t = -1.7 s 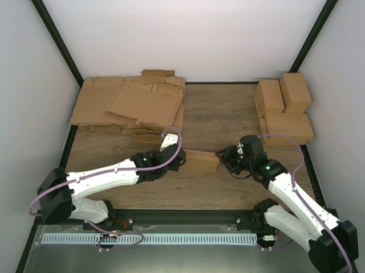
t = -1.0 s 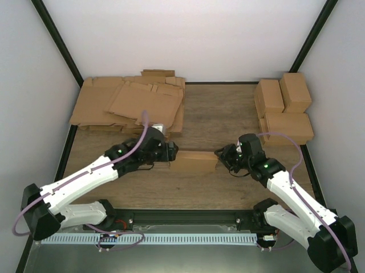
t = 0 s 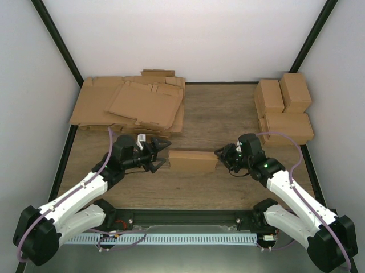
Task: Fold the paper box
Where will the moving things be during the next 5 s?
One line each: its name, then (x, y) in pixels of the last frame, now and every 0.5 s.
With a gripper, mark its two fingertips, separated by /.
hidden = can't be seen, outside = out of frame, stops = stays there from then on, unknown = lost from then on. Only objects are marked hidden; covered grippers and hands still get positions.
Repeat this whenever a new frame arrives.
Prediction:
robot's left gripper: (166, 159)/(171, 143) (169, 159)/(172, 147) (171, 159)/(173, 152) (171, 158)/(173, 153) (172, 157)/(173, 153) (172, 157)/(173, 153) (172, 157)/(173, 153) (171, 158)/(173, 153) (171, 158)/(173, 154) (170, 158)/(172, 152) (173, 139)/(174, 139)
robot's right gripper: (216, 152)/(219, 157) (216, 152)/(219, 157) (216, 152)/(219, 157) (216, 152)/(219, 157) (215, 153)/(219, 157) (215, 151)/(223, 159) (217, 143)/(232, 153) (209, 139)/(210, 140) (211, 150)/(211, 150) stops

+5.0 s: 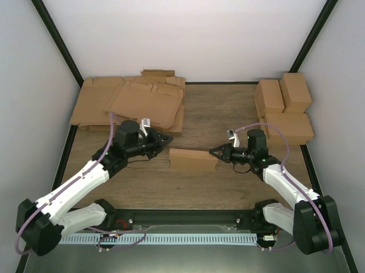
robot's left gripper: (172, 139)/(173, 138) (176, 141)/(176, 141) (176, 149)/(176, 149) (177, 149)/(177, 149) (175, 152)/(175, 151) (176, 150)/(176, 150) (177, 152)/(177, 152) (175, 150)/(175, 150) (166, 149)/(175, 145) (173, 139)/(189, 150) (181, 143)/(189, 164)

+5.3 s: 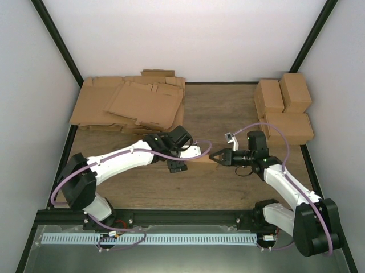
brown cardboard box: (194, 161) (195, 160) (196, 157) (196, 150) (196, 148) (196, 147) (196, 146) (197, 146) (200, 143) (205, 141) (218, 137)
robot's left gripper: (180, 147)/(184, 166) (180, 153)/(181, 164) (179, 148)/(183, 166) (157, 126)/(174, 142) (139, 126)/(158, 132) (155, 154)/(168, 151) (166, 159)/(174, 155) (175, 156)/(181, 154) (179, 150)/(182, 148) (184, 146)/(191, 141) (196, 138)/(204, 133)
robot's right gripper: (211, 157)/(211, 157) (213, 155)/(215, 156) (213, 149)/(220, 149) (198, 148)/(206, 142) (176, 158)/(181, 142) (193, 141)/(205, 134) (213, 151)/(225, 153) (210, 152)/(220, 155) (212, 152)/(222, 155) (214, 154)/(223, 157) (215, 158)/(224, 162)

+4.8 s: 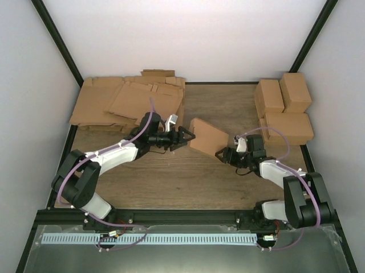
brown cardboard box: (208, 139) (237, 134) (238, 134) (239, 129) (240, 126) (240, 126) (244, 126) (253, 130) (254, 133) stops
robot's left gripper: (188, 143)/(196, 137) (211, 149)/(218, 145) (208, 143)/(220, 144) (205, 149)/(218, 150) (204, 145)/(218, 147) (202, 146)/(216, 148) (201, 142)/(216, 142) (216, 134)/(230, 129) (217, 138)/(230, 133) (227, 145)/(234, 142) (234, 144)/(236, 143)
robot's right gripper: (215, 154)/(224, 158) (217, 157)/(227, 160) (222, 157)/(234, 161) (226, 145)/(238, 150) (231, 137)/(245, 141) (231, 136)/(247, 138) (228, 139)/(242, 141) (230, 143)/(238, 153) (240, 131)/(252, 144) (239, 150)/(248, 160) (242, 144)/(247, 153)

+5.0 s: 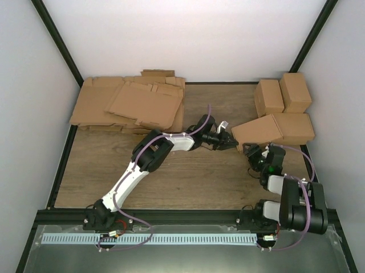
brown cardboard box: (257, 133) (261, 129) (264, 123) (281, 122) (294, 121) (297, 123) (300, 118) (297, 123) (294, 125) stops
robot's left gripper: (235, 144)/(237, 142) (242, 145)/(243, 143) (237, 142)/(240, 139) (224, 141)/(228, 140) (212, 140)/(217, 139) (209, 143)/(214, 142) (209, 143)/(214, 142) (209, 142)/(215, 141) (209, 142)/(214, 141) stops
robot's right gripper: (244, 144)/(249, 154) (247, 144)/(249, 149) (250, 139)/(252, 143) (262, 135)/(263, 140) (276, 131)/(276, 136) (280, 128)/(279, 133) (284, 122)/(282, 127) (285, 116)/(280, 132) (282, 126)/(280, 145) (293, 135)/(293, 136) (291, 142)/(291, 142)

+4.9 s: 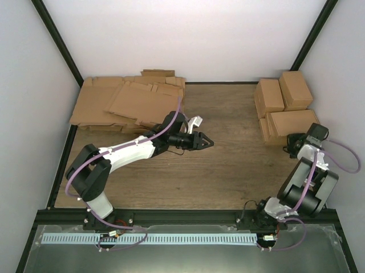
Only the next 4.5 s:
robot's left gripper: (208, 144)/(213, 143) (209, 143)/(214, 143) (209, 144)/(214, 143) (208, 144)/(213, 144) (195, 136)/(207, 137) (147, 131)/(168, 138) (112, 129)/(134, 127) (104, 129)/(126, 127) (106, 124)/(127, 123) (107, 123)/(127, 123)
robot's right gripper: (291, 142)/(291, 142) (289, 141)/(289, 142) (288, 135)/(288, 145) (289, 132)/(290, 145) (267, 128)/(276, 143) (238, 136)/(257, 134) (236, 140)/(255, 136) (235, 131)/(255, 128) (233, 130)/(252, 126) (236, 128)/(256, 125)

